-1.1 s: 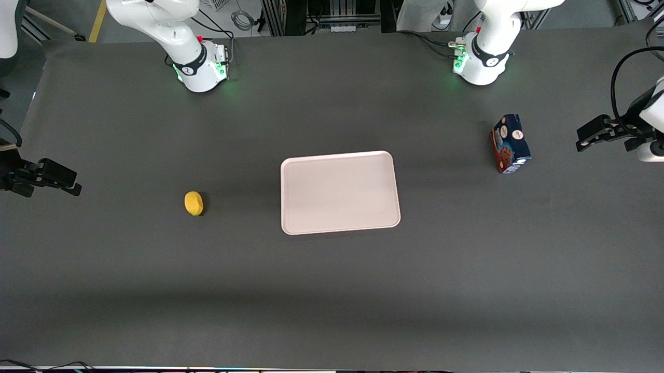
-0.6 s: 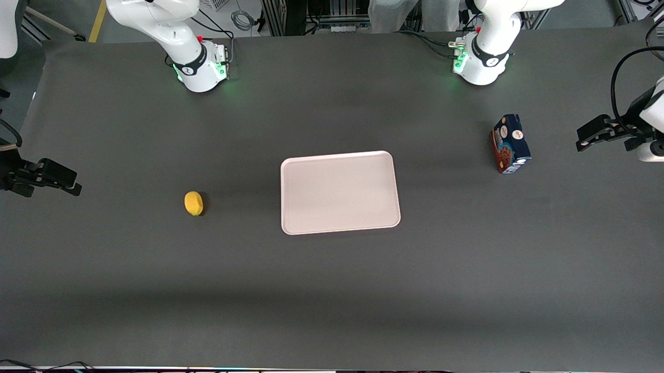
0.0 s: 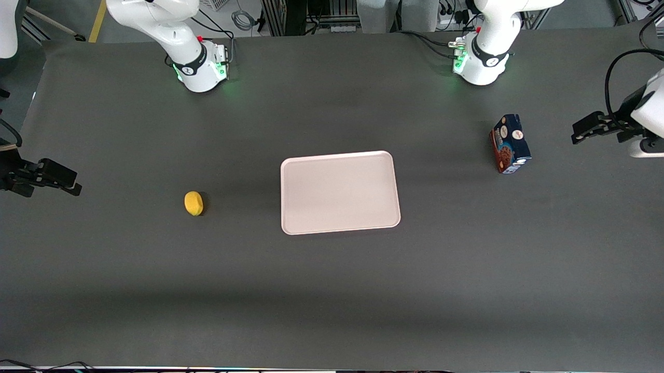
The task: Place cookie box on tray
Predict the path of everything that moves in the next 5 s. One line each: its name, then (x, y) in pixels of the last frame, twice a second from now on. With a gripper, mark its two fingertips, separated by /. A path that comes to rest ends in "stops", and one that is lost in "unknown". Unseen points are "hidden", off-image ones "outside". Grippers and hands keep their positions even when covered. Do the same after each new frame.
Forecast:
right gripper: (573, 126)/(574, 142) (556, 105)/(557, 118) (534, 115)/(536, 127) (513, 123)/(519, 133) (503, 127)/(513, 135) (499, 131)/(513, 138) (496, 135)/(514, 140) (498, 139)/(515, 140) (499, 140)/(514, 139) (503, 139)/(518, 138) (506, 134)/(523, 133)

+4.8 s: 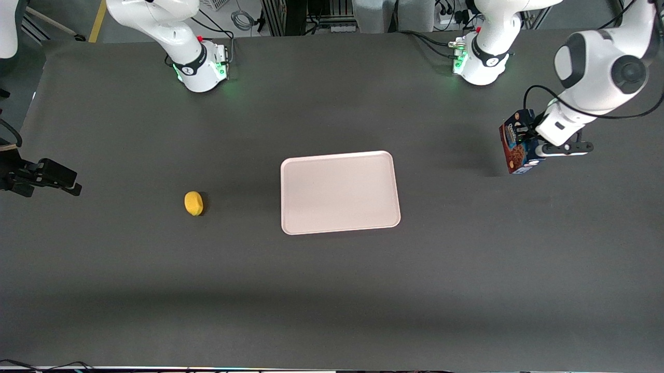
blue cookie box: (521, 142) (506, 140) (424, 131) (387, 152) (383, 170) (381, 181) stops
right gripper: (513, 136)/(528, 135) (497, 131)/(515, 130) (413, 118)/(432, 116) (378, 145)/(395, 143) (375, 168)/(391, 166) (372, 182)/(390, 180) (368, 182)/(393, 180) (364, 184)/(396, 182) (389, 186)/(410, 190) (466, 174)/(471, 188) (549, 147)/(553, 163)

